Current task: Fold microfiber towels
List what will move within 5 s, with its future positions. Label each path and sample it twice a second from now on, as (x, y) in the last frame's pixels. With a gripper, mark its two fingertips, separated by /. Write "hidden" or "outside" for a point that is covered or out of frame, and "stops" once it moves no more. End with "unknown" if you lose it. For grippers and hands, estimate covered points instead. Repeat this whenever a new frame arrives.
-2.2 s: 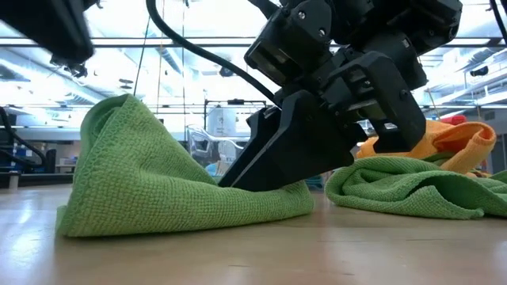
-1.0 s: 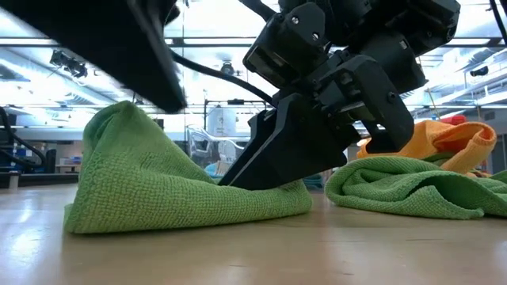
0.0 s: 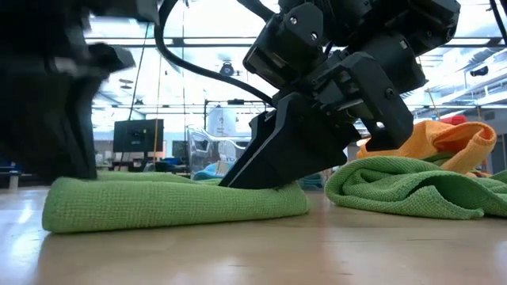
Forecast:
green microfiber towel: (171, 201) (165, 196) (173, 201) (174, 200) (172, 199) (171, 198) (171, 198) (172, 199) (173, 200) (177, 198) (185, 192)
robot's left gripper: (77, 198)/(73, 200) (107, 135)/(103, 137) (125, 210)/(118, 217) (119, 213)/(116, 216) (113, 139)/(110, 141) (130, 125)/(125, 127) (150, 135)/(144, 139) (125, 136)/(115, 136) (99, 176)/(95, 172) (103, 178)/(102, 177) (117, 155)/(116, 154)
robot's right gripper: (231, 194)/(222, 190) (231, 194)/(222, 190) (231, 194)/(222, 190) (235, 119)/(226, 126) (249, 117)/(238, 123) (261, 151)/(252, 154) (242, 159)/(237, 161) (238, 168)/(235, 170) (244, 175)/(240, 176) (247, 179)/(245, 179) (250, 170)/(250, 170)

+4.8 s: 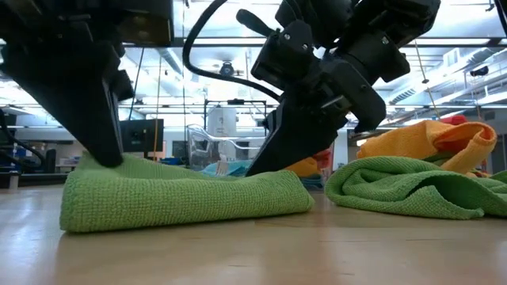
green microfiber towel: (181, 196) (193, 188) (200, 183) (203, 181) (205, 179) (207, 182) stops
robot's left gripper: (112, 165)/(112, 164) (131, 150)/(130, 150) (147, 146)/(146, 147) (164, 117)/(163, 117) (161, 146)/(160, 147) (158, 163)/(154, 171) (167, 135)/(158, 144) (166, 109)/(157, 113) (172, 106)/(164, 108) (185, 98)/(177, 95) (180, 103)/(170, 96)
robot's right gripper: (248, 178)/(248, 178) (254, 157)/(254, 157) (257, 157)/(257, 157) (252, 136)/(252, 136) (253, 147)/(253, 147) (258, 176)/(256, 174) (269, 163)/(265, 161) (277, 154)/(271, 153) (270, 112)/(262, 114) (255, 104)/(249, 108) (255, 105)/(249, 109)

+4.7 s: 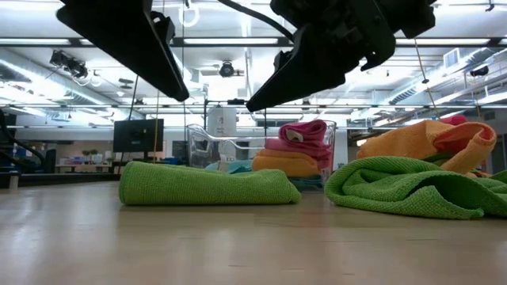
green microfiber towel: (208, 185) (208, 185) (207, 185) (207, 186) (206, 186) (206, 186) (203, 187) (203, 185) (207, 176) (204, 175) (204, 165)
robot's left gripper: (184, 99)/(176, 94) (181, 103)/(169, 97) (183, 156)/(181, 162) (169, 178)/(165, 186) (207, 149)/(202, 155) (214, 162)/(205, 179) (197, 184)/(186, 202) (186, 192)/(185, 195) (196, 176)/(194, 179) (193, 174)/(191, 177) (196, 156)/(194, 157)
robot's right gripper: (255, 104)/(248, 108) (254, 104)/(248, 108) (245, 142)/(242, 139) (264, 177)/(259, 172) (262, 112)/(259, 115) (267, 98)/(264, 102) (268, 82)/(262, 87) (268, 75)/(261, 81) (271, 90)/(260, 95) (276, 94)/(261, 99) (266, 137)/(248, 125)

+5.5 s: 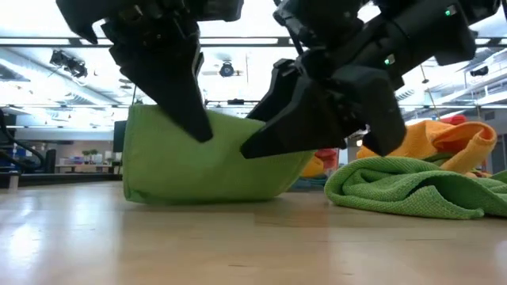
green microfiber towel: (212, 156) (227, 148) (239, 151) (246, 139) (249, 89) (251, 89) (230, 122) (192, 144) (142, 166) (130, 181) (118, 197)
robot's left gripper: (206, 139)/(205, 140) (215, 114)/(215, 114) (222, 101)/(224, 95) (232, 96)/(240, 86) (239, 97)/(244, 91) (236, 91)/(237, 90) (222, 97)/(222, 99) (198, 140)/(196, 143) (124, 164)/(70, 193) (119, 102)/(47, 80) (206, 142)/(197, 135)
robot's right gripper: (242, 152)/(236, 134) (248, 160)/(243, 149) (259, 156)/(258, 155) (264, 138)/(263, 137) (266, 86)/(265, 85) (269, 78)/(265, 78) (303, 99)/(288, 94) (324, 100)/(311, 96) (306, 84)/(295, 84) (307, 93)/(295, 95) (309, 84)/(295, 89)

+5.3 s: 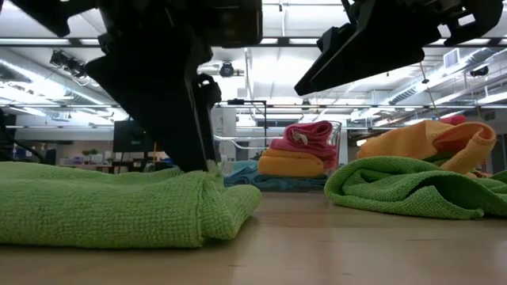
green microfiber towel: (111, 206) (125, 182) (111, 173) (99, 183) (115, 199) (115, 200) (115, 194) (118, 165) (128, 151) (139, 182) (151, 213)
robot's left gripper: (207, 176)/(194, 174) (207, 146)/(206, 146) (106, 53)/(91, 43) outside (110, 137)/(73, 118) (122, 162)/(73, 164) (111, 173)/(92, 171) (124, 86)/(121, 83) (101, 51)/(99, 39) (89, 86)/(69, 56) outside
robot's right gripper: (312, 87)/(297, 92) (312, 89)/(297, 93) (311, 91)/(297, 95) (307, 84)/(294, 89) (304, 81)/(292, 86) (307, 79)/(294, 85) (309, 74)/(294, 81) (308, 73)/(294, 80) (302, 59)/(284, 72) (248, 144)/(233, 141) (236, 211)/(224, 192)

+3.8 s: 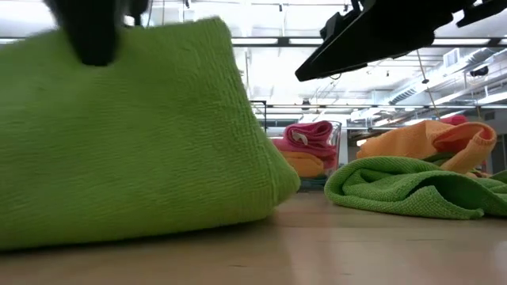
green microfiber towel: (123, 139) (135, 169) (147, 200) (158, 231) (144, 203) (144, 203) (143, 206) (173, 152) (204, 99) (236, 95) (250, 93)
robot's left gripper: (94, 69)/(93, 61) (60, 73)/(55, 67) outside (63, 146)/(30, 146) (70, 139)/(31, 141) (128, 175)/(73, 206) (100, 203)/(65, 228) (101, 157)/(98, 158) (165, 12)/(164, 11) outside outside
robot's right gripper: (313, 70)/(297, 78) (266, 108)/(252, 111) (240, 203)/(222, 184) (229, 209)/(225, 192) (238, 134)/(238, 127) (271, 105)/(261, 102) (285, 77)/(268, 77) (288, 43)/(260, 50) outside outside outside

